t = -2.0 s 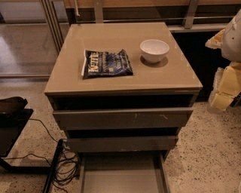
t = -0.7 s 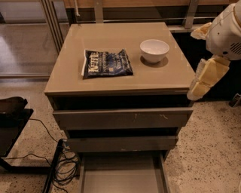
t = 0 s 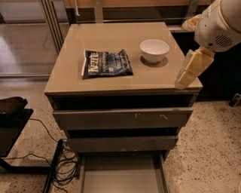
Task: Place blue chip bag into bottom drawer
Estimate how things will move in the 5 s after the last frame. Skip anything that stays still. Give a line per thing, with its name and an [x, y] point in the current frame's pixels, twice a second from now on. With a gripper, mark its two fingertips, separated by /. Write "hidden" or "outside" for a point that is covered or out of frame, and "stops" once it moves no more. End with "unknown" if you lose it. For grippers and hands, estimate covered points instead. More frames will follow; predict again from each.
robot gripper: [179, 86]/[183, 26] [163, 80]/[164, 23] [144, 75]/[140, 22] [134, 74]/[128, 26] [129, 74]/[123, 30] [125, 73]/[120, 33] [122, 73]/[118, 37] [120, 74]/[117, 43] [117, 69]/[114, 51] [116, 65]/[114, 53] [116, 63]/[114, 54]

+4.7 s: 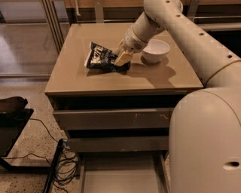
blue chip bag: [107, 60] [107, 59] [108, 59] [111, 59] [115, 60] [120, 63] [124, 83] [123, 108] [122, 123] [123, 132] [128, 141]
robot gripper: [116, 64]/[114, 54] [116, 63]/[114, 54] [115, 62]/[114, 54] [120, 62]/[119, 54] [124, 62]/[123, 54] [129, 65]/[128, 56] [134, 85]/[133, 75] [134, 111]/[134, 101] [131, 126]/[132, 117] [132, 135]/[133, 127] [137, 144]/[138, 137]

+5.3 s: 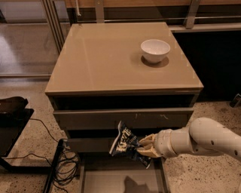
blue chip bag: [130, 147] [132, 153] [133, 157] [132, 158] [130, 159] [128, 164] [127, 169] [125, 174] [123, 179] [122, 181] [123, 181]
robot gripper: [138, 150]/[139, 142] [139, 157]/[141, 150] [139, 161]/[141, 155] [139, 161]/[141, 155] [136, 162]/[138, 156] [134, 166]/[136, 161] [132, 172]/[134, 167] [130, 176]/[132, 171] [128, 181]/[130, 175] [127, 184]/[128, 178] [127, 183]/[129, 178]

